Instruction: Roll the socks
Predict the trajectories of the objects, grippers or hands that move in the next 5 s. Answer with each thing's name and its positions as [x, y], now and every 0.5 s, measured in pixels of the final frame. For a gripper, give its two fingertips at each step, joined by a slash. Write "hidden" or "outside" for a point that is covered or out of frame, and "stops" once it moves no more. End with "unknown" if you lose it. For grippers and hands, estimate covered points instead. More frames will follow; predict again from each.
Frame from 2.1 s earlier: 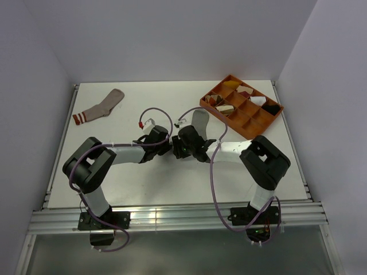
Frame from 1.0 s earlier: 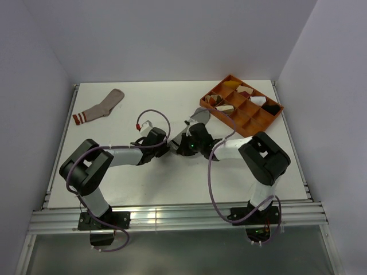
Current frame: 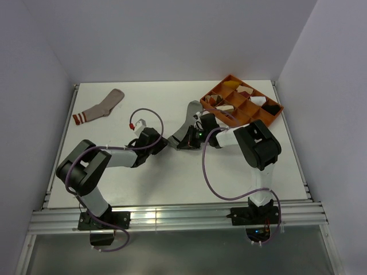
robot's left gripper: [163, 145]/[168, 141] [166, 142]/[171, 138] [168, 141]/[172, 137] [170, 138]/[170, 138] [166, 142]/[166, 142] [165, 142]/[165, 142] [164, 143]/[164, 143] [164, 143]/[164, 143] [164, 143]/[164, 143] [155, 145]/[164, 140] [147, 133]/[156, 125]
robot's right gripper: [178, 147]/[178, 147] [178, 147]/[178, 147] [178, 147]/[178, 147] [178, 147]/[178, 147] [176, 145]/[179, 145] [171, 148]/[176, 145] [168, 153]/[174, 149] [165, 153]/[171, 149] [168, 150]/[168, 150] [169, 150]/[169, 150] [173, 150]/[173, 150]

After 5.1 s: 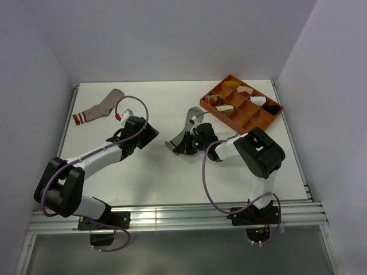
robot's left gripper: [149, 139]/[158, 132] [161, 146]/[170, 140] [164, 149]/[170, 145] [167, 148]/[171, 144] [170, 145]/[170, 145] [167, 142]/[167, 142] [166, 145]/[166, 145] [167, 145]/[167, 145] [167, 145]/[167, 145] [162, 145]/[165, 144] [157, 140]/[163, 134]
robot's right gripper: [175, 150]/[175, 150] [176, 151]/[176, 151] [176, 152]/[176, 152] [176, 151]/[176, 151] [176, 150]/[177, 150] [174, 144]/[179, 143] [171, 152]/[178, 148] [168, 158]/[174, 153] [170, 153]/[170, 153] [170, 153]/[170, 153] [174, 154]/[174, 154]

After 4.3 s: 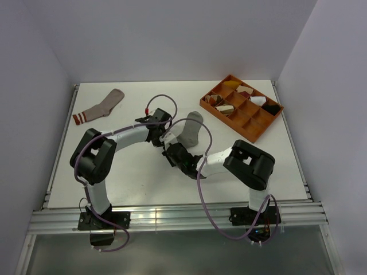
robot's left gripper: [165, 145]/[166, 145] [156, 140]/[162, 133] [163, 146]/[169, 140] [166, 151]/[172, 146] [170, 147]/[170, 147] [167, 142]/[167, 142] [165, 142]/[165, 142] [166, 143]/[166, 143] stops
robot's right gripper: [170, 153]/[170, 153] [171, 153]/[171, 153] [176, 155]/[176, 155] [176, 155]/[176, 155] [175, 155]/[175, 155] [179, 143]/[180, 144] [171, 151]/[176, 150] [168, 151]/[174, 148] [166, 150]/[172, 147] [167, 150]/[167, 150] [171, 148]/[171, 148]

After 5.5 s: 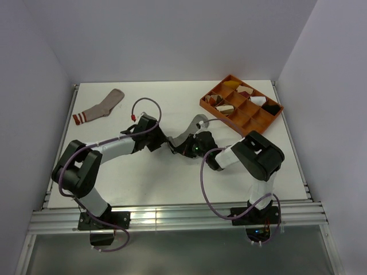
grey sock with black stripes: [190, 135] [191, 136] [190, 136] [187, 136] [182, 135] [177, 133] [173, 132] stops
robot's left gripper: [161, 145]/[169, 140] [169, 146]/[175, 141] [169, 147]/[174, 144] [168, 143]/[168, 143] [156, 142]/[156, 142] [152, 141]/[152, 141] [152, 142]/[152, 142] [153, 142]/[153, 142] [153, 142]/[153, 142] [149, 143]/[155, 140] [143, 139]/[150, 133]
robot's right gripper: [176, 149]/[176, 149] [176, 151]/[176, 151] [176, 152]/[176, 152] [178, 142]/[182, 143] [182, 130]/[186, 131] [181, 127]/[186, 127] [159, 144]/[165, 143] [152, 147]/[158, 145] [153, 147]/[157, 145] [155, 147]/[155, 147] [156, 147]/[156, 147]

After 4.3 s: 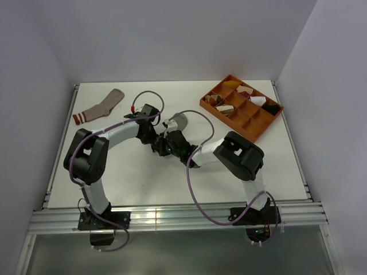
robot's left gripper: [153, 142]/[153, 142] [141, 138]/[150, 131] [145, 144]/[153, 138] [149, 144]/[156, 138] [152, 141]/[153, 141] [151, 141]/[151, 141] [151, 142]/[151, 141] [151, 142]/[151, 142] [151, 142]/[151, 142] [144, 146]/[153, 139] [149, 143]/[156, 136]
robot's right gripper: [155, 147]/[155, 147] [155, 148]/[155, 148] [159, 148]/[159, 148] [158, 148]/[158, 148] [158, 147]/[158, 147] [162, 144]/[168, 142] [152, 150]/[158, 146] [150, 150]/[157, 147] [152, 147]/[152, 147] [158, 145]/[158, 145] [162, 144]/[162, 144]

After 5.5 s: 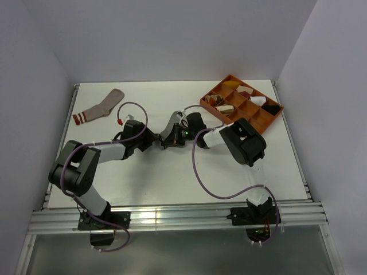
robot's left gripper: [152, 143]/[158, 137] [156, 140]/[157, 139] [154, 139]/[154, 139] [153, 139]/[153, 139] [153, 139]/[154, 139] [154, 139]/[154, 139] [148, 143]/[156, 139] [140, 145]/[150, 136] [146, 146]/[154, 139] [151, 148]/[157, 142] [155, 144]/[155, 144]
robot's right gripper: [163, 144]/[163, 144] [163, 144]/[163, 144] [167, 142]/[171, 143] [160, 146]/[166, 142] [153, 149]/[160, 143] [155, 146]/[158, 144] [156, 146]/[156, 146] [160, 147]/[160, 147] stops

